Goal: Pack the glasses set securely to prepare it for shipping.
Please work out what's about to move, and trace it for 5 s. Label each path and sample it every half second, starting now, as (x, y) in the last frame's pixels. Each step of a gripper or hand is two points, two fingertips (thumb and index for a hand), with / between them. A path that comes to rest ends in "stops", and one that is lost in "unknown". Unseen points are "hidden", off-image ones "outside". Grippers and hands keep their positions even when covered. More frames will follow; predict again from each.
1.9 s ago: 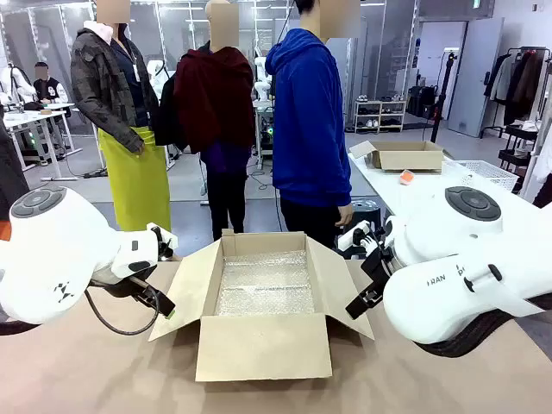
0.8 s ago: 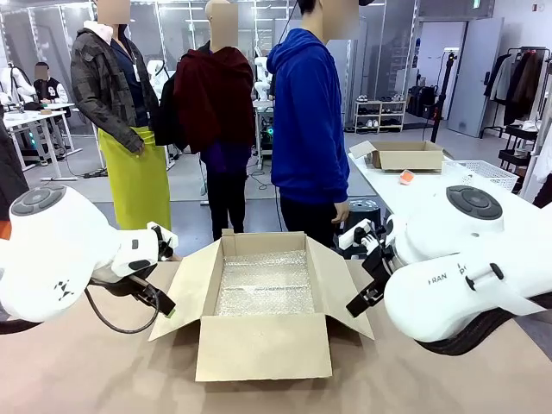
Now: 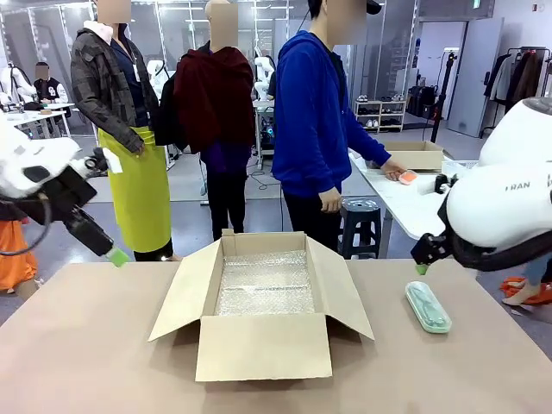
green glasses case: (428, 307) (428, 307) (428, 307) (428, 307) (428, 307) (429, 308) (434, 303) (442, 280) (422, 252) (342, 234) (293, 235)
pink glasses case: hidden hidden hidden hidden (388, 150) (378, 148) (375, 146) (379, 145) (380, 149) (386, 154) hidden
small orange item: (408, 177) hidden hidden hidden (379, 153) (371, 148) (368, 146) hidden hidden hidden hidden
human hand on the left: (340, 206)/(333, 212) (417, 175)/(412, 185) (445, 171)/(446, 179) (474, 167)/(480, 173) (408, 132)/(405, 142) (382, 138)/(380, 145) (380, 137)/(380, 144) (381, 141)/(380, 152) (382, 146)/(379, 158) (386, 150)/(381, 162) outside
human hand on the right: (398, 179)/(408, 173) outside outside outside (376, 152)/(383, 155) (363, 148)/(372, 153) (359, 147)/(368, 154) (367, 151)/(373, 158) (373, 155)/(378, 161) outside outside
robot's left gripper: (125, 264)/(112, 245) (113, 255)/(104, 237) stops
robot's right gripper: (462, 265)/(422, 271) (471, 267)/(430, 267) (472, 268)/(430, 268) (461, 292)/(423, 289) (451, 307)/(414, 303) (443, 309)/(411, 306) (438, 311)/(417, 309) (446, 288)/(422, 288) (432, 253)/(411, 260) (333, 226)/(328, 240) (292, 234)/(291, 248)

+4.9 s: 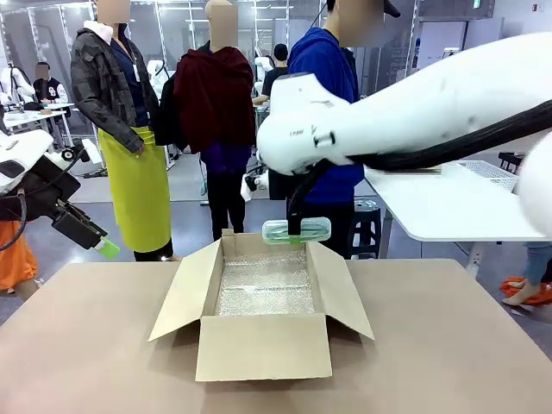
green glasses case: (297, 230) (277, 254) (276, 264) (274, 275) stops
human hand on the left: outside outside outside (361, 157)/(362, 166) outside outside outside (375, 184)/(379, 191) (361, 188)/(364, 201) (349, 193)/(351, 208) (345, 196)/(345, 211)
robot's right gripper: (295, 230)/(294, 244) (278, 250)/(276, 264) (275, 260)/(271, 278) (276, 254)/(271, 273) (277, 255)/(272, 274) (277, 255)/(272, 274) (276, 255)/(271, 273) (291, 228)/(284, 246) (328, 234)/(313, 251) (388, 254)/(362, 270) (450, 266)/(414, 277)

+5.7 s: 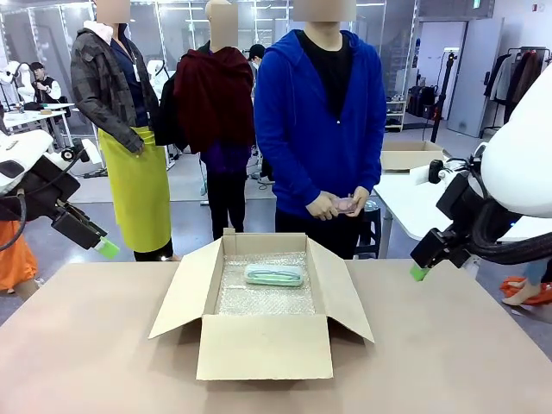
human hand on the right: (353, 201)/(350, 215) (355, 202)/(352, 216) (357, 203)/(354, 217) (360, 204)/(355, 218) stops

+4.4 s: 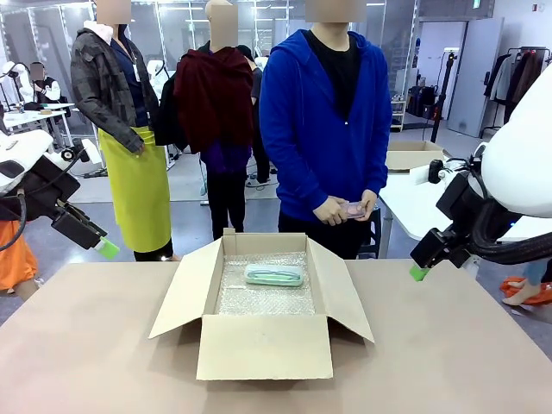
pink glasses case: (348, 210) (348, 210) (348, 210) (348, 210) (348, 209) (348, 208) (351, 206) (362, 204) (379, 208) (372, 237) (405, 292)
human hand on the left: (348, 202)/(346, 218) (348, 203)/(347, 218) (348, 203)/(347, 218) (347, 202)/(346, 218) (347, 202)/(346, 217) (347, 200)/(345, 216) (350, 198)/(349, 214) (362, 201)/(359, 215) (374, 204)/(367, 216) (364, 225)/(354, 243) (397, 279)/(379, 289)
human hand on the right: (362, 205)/(358, 220) (363, 205)/(359, 220) (362, 205)/(358, 220) (362, 205)/(358, 219) (361, 204)/(358, 218) (361, 203)/(358, 217) (365, 202)/(361, 216) (378, 200)/(374, 212) (386, 190)/(389, 198) (386, 190)/(388, 199) (379, 193)/(385, 203)

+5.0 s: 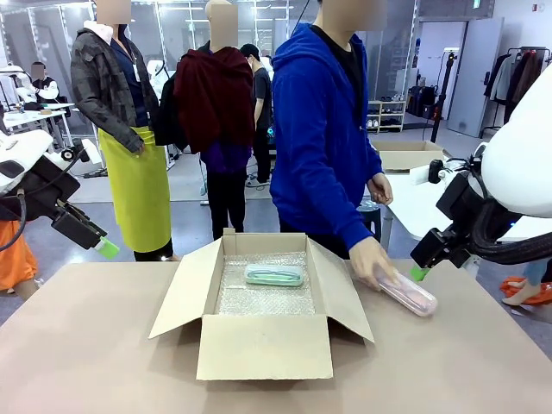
pink glasses case: (405, 292) (424, 301) (424, 301) (424, 301) (424, 301) (424, 301) (424, 301) (427, 302) (431, 294) (418, 266) (344, 252)
human hand on the left: (397, 279)/(379, 289) (413, 278)/(419, 292) (370, 236)/(370, 248) (353, 228)/(348, 235) (409, 203)/(407, 210) (409, 208)/(405, 218) (413, 184)/(408, 197) outside outside outside (440, 210)/(432, 216)
human hand on the right: (379, 193)/(385, 203) (369, 188)/(379, 198) (383, 179)/(392, 184) (386, 177)/(396, 180) outside (378, 184)/(383, 191) outside (417, 160)/(423, 165) outside (423, 149)/(432, 144) outside
robot's right gripper: (453, 266)/(416, 276) (453, 266)/(416, 276) (463, 256)/(426, 263) (463, 264)/(426, 266) (444, 285)/(407, 283) (448, 296)/(412, 293) (445, 302)/(409, 300) (434, 305)/(415, 303) (440, 298)/(415, 297) (435, 262)/(416, 269) (352, 240)/(346, 254)

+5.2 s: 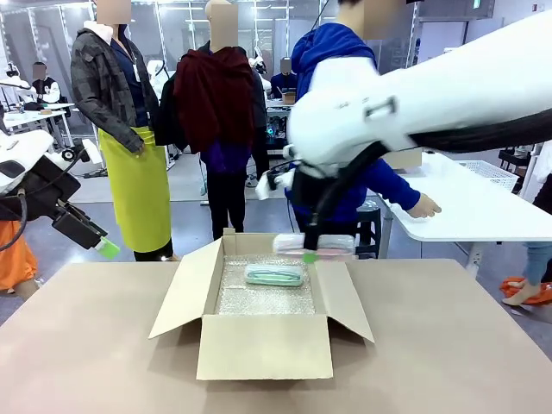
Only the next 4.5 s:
pink glasses case: (314, 247) (277, 260) (270, 286) (271, 305) stops
small cardboard box: (393, 154) (428, 175) hidden hidden (432, 184) (432, 184) (432, 184) (432, 184) (432, 184) hidden
human hand on the left: (440, 210)/(432, 216) (427, 222)/(420, 228) outside outside (423, 103)/(420, 116) outside outside outside outside outside
robot's right gripper: (313, 246)/(308, 261) (273, 258)/(267, 274) (268, 289)/(261, 305) (270, 294)/(263, 315) (272, 285)/(264, 310) (272, 287)/(264, 312) (272, 287)/(264, 312) (272, 285)/(264, 310) (290, 246)/(280, 269) (357, 230)/(338, 249)

